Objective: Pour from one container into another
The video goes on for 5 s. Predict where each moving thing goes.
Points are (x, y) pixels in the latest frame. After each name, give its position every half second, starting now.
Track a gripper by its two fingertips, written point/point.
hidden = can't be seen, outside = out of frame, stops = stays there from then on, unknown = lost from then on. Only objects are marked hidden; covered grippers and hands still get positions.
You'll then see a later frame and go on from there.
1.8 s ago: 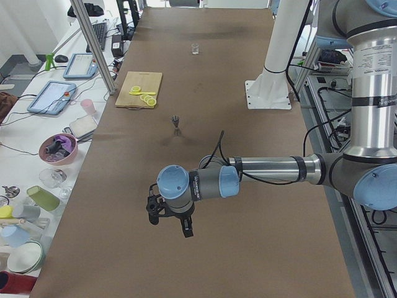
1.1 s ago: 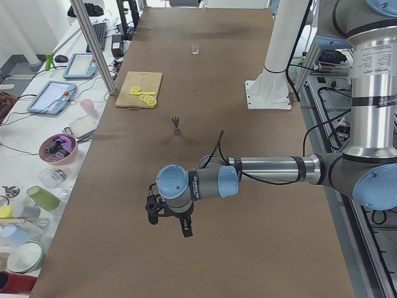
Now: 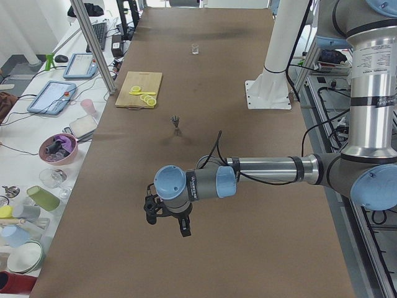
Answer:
robot's left gripper: (187, 230)/(184, 206) (180, 210)/(176, 188) (183, 181)/(177, 161) (186, 156)/(178, 139) (186, 150)/(179, 133) (190, 143)/(182, 126) (185, 119)/(177, 104) (183, 110)/(178, 95) (179, 107)/(177, 92) (184, 100)/(184, 87) (188, 99)/(187, 86)
robot's right gripper: (199, 5)/(199, 1) (199, 6)/(197, 2) (199, 13)/(195, 9) (197, 17)/(192, 13) (195, 18)/(189, 15) (194, 16)/(187, 13) (195, 18)/(187, 14) (198, 20)/(189, 16) (202, 23)/(193, 20) (205, 28)/(196, 25) (206, 31)/(196, 29)

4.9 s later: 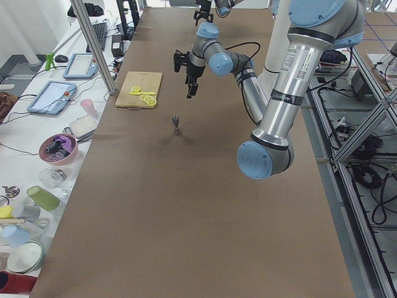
robot's left gripper: (188, 99)/(187, 85) (189, 108)/(188, 93) (196, 108)/(195, 95) (192, 109)/(191, 96) (190, 116)/(190, 103) (192, 122)/(192, 110) (191, 126)/(191, 114) (189, 130)/(189, 118) (184, 131)/(183, 119) (180, 132)/(180, 120) (178, 132)/(177, 120)
robot's right gripper: (207, 31)/(197, 28) (203, 34)/(193, 31) (201, 40)/(192, 36) (202, 43)/(193, 40) (202, 46)/(192, 43) (202, 46)/(193, 44) (203, 46)/(193, 44) (203, 46)/(194, 43) (205, 45)/(195, 43) (205, 47)/(194, 44) (201, 49)/(191, 47)

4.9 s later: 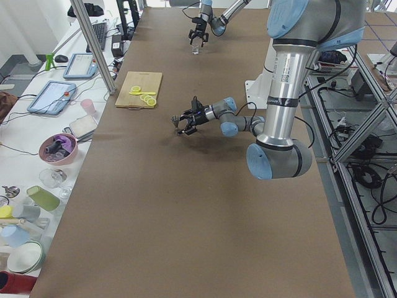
robot's left gripper: (178, 133)/(177, 121) (175, 132)/(174, 121) (173, 132)/(172, 121) (172, 131)/(172, 122) (172, 131)/(171, 122) (173, 132)/(172, 124) (173, 131)/(172, 124) (173, 133)/(172, 125) (172, 132)/(172, 126) (172, 129)/(172, 126) (171, 122)/(171, 120)

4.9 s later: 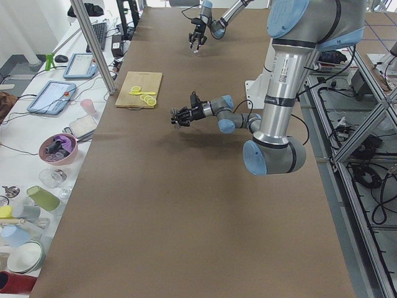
steel jigger: (176, 119) (176, 112) (176, 106) (176, 103) (176, 101) (174, 99) (171, 88) (174, 80) (178, 72) (182, 71) (186, 69)
small clear glass cup: (195, 47) (192, 44) (188, 41) (185, 39) (182, 38) (182, 41) (182, 44) (183, 46) (184, 47) stops
robot's left gripper: (171, 123)/(171, 121) (171, 118)/(172, 115) (173, 108)/(174, 106) (171, 107)/(172, 104) (173, 105)/(174, 102) (170, 103)/(172, 101) (166, 90)/(168, 89) (169, 81)/(172, 80) (176, 74)/(179, 74) (180, 72)/(183, 71) (186, 69)/(189, 69)
robot's right gripper: (197, 52)/(192, 50) (195, 48)/(190, 46) (192, 46)/(186, 44) (187, 43)/(181, 41) (184, 42)/(178, 41) (185, 47)/(179, 45) (184, 49)/(178, 47) (186, 54)/(180, 52) (187, 55)/(180, 53) (188, 57)/(181, 55) (189, 57)/(183, 56)

